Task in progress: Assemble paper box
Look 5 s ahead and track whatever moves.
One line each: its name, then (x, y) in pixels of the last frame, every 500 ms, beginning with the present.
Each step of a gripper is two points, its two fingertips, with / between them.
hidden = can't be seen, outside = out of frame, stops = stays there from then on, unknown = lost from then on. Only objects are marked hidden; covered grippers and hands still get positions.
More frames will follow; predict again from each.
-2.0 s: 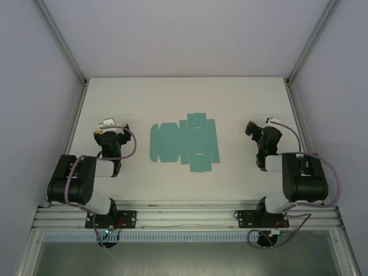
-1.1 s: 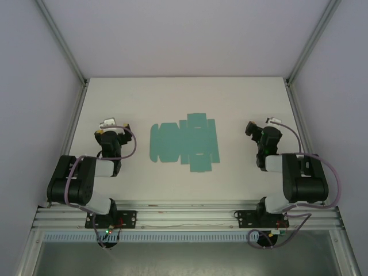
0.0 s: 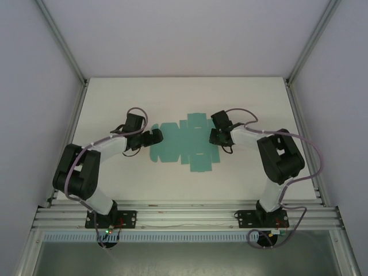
teal paper box blank: (186, 142) (187, 141) (190, 140) (196, 138) (196, 138) (192, 128) (191, 108) (197, 110) (194, 108) (190, 126) (190, 151)
robot's left gripper: (144, 141)/(161, 137) (153, 139)/(165, 135) (157, 138)/(166, 134) (175, 128)/(181, 127) (173, 133)/(180, 133) (174, 125)/(174, 125) (163, 117)/(163, 118) (166, 118)/(166, 119) (164, 117)/(164, 117) (152, 130)/(166, 131) (139, 136)/(157, 133)
robot's right gripper: (210, 139)/(216, 139) (211, 138)/(214, 138) (213, 136)/(216, 136) (214, 134)/(217, 134) (213, 134)/(216, 134) (215, 129)/(228, 128) (226, 125)/(235, 120) (226, 121)/(229, 117) (227, 117)/(227, 117) (218, 122)/(218, 122) (206, 130)/(207, 130)

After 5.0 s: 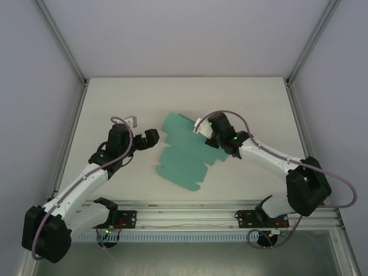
teal paper box blank: (190, 151) (193, 151) (193, 150) (190, 149) (190, 149) (191, 135) (189, 142) (189, 141) (188, 140) (188, 140) (186, 144)
robot's left gripper: (140, 135)/(157, 133) (163, 111)/(178, 108) (176, 118)/(186, 116) (183, 120)/(190, 117) (186, 119)/(190, 116) (157, 120)/(172, 121) (143, 129)/(156, 128) (159, 134)/(169, 137) (171, 134)/(176, 137) (174, 134)/(174, 135) (174, 138)/(175, 138)
robot's right gripper: (206, 130)/(206, 130) (199, 126)/(199, 126) (199, 124)/(199, 124) (198, 122)/(198, 122) (200, 123)/(200, 123) (210, 115)/(210, 115) (208, 123)/(208, 123) (209, 122)/(210, 122) (205, 122)/(205, 122) (206, 121)/(206, 121) (199, 127)/(199, 127)

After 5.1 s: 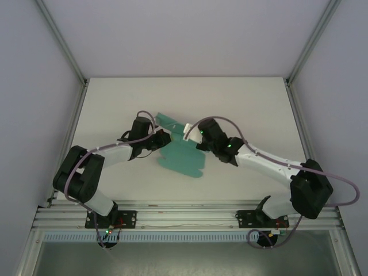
teal paper box blank: (185, 145) (188, 150) (191, 151) (191, 152) (191, 153) (191, 152) (192, 151) (192, 149) (192, 147) (190, 143) (194, 141)
robot's left gripper: (173, 138)/(173, 138) (175, 142)/(175, 142) (155, 139)/(168, 132) (141, 119)/(158, 117) (162, 123)/(170, 130) (167, 130)/(168, 131) (172, 131)/(172, 131) (173, 133)/(177, 133) (140, 124)/(160, 121) (141, 126)/(155, 123) (162, 130)/(172, 132)
robot's right gripper: (195, 131)/(195, 131) (192, 138)/(192, 138) (198, 131)/(198, 131) (196, 132)/(196, 132) (194, 131)/(194, 131) (195, 130)/(195, 130) (194, 126)/(194, 126) (196, 129)/(196, 129) (197, 127)/(197, 127) (192, 122)/(192, 122) (193, 119)/(193, 119)

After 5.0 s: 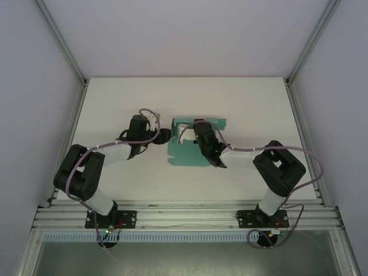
robot's left gripper: (162, 130)/(172, 132) (168, 136)/(178, 140) (171, 134)/(181, 139) (178, 131)/(184, 135) (176, 130)/(182, 133) (168, 129)/(173, 132) (174, 134)/(181, 138) (175, 134)/(184, 141) (175, 133)/(186, 141) (180, 135)/(183, 138) (180, 134)/(184, 136)
robot's right gripper: (193, 119)/(193, 119) (195, 124)/(195, 124) (194, 128)/(194, 128) (195, 126)/(195, 126) (197, 124)/(197, 124) (195, 123)/(195, 123) (192, 121)/(192, 121) (195, 125)/(195, 125) (195, 128)/(195, 128) (197, 130)/(197, 130) (197, 130)/(197, 130)

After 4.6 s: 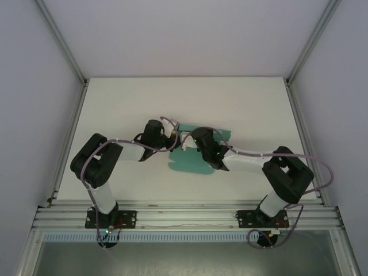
robot's left gripper: (180, 135)/(183, 137) (180, 133)/(186, 136) (183, 132)/(189, 137) (183, 133)/(185, 134) (159, 128)/(173, 134) (162, 133)/(175, 139) (176, 130)/(185, 136) (182, 131)/(186, 134) (182, 129)/(185, 131) (178, 129)/(186, 133) (160, 129)/(175, 137)

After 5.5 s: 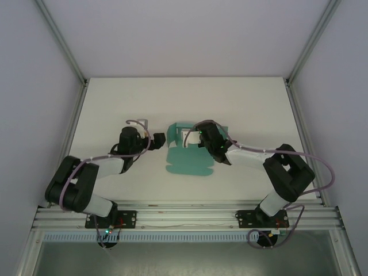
teal paper box blank: (193, 147) (193, 147) (191, 147) (191, 151) (190, 151) (190, 150) (191, 153) (192, 160) (191, 160) (192, 157) (194, 154)
robot's left gripper: (149, 132)/(165, 134) (168, 134)/(177, 139) (176, 132)/(185, 138) (173, 136)/(181, 142) (177, 133)/(182, 137) (177, 130)/(178, 131) (178, 133)/(179, 133) (187, 140)/(188, 140) (187, 138)/(188, 139) (189, 132)/(192, 135) (192, 131)/(193, 131)
robot's right gripper: (194, 126)/(194, 126) (193, 124)/(193, 124) (191, 126)/(191, 126) (193, 133)/(193, 132) (192, 133)/(192, 133) (192, 132)/(192, 132) (194, 142)/(201, 124) (192, 127)/(202, 117) (186, 136)/(194, 129) (187, 135)/(194, 129) (189, 131)/(197, 125)

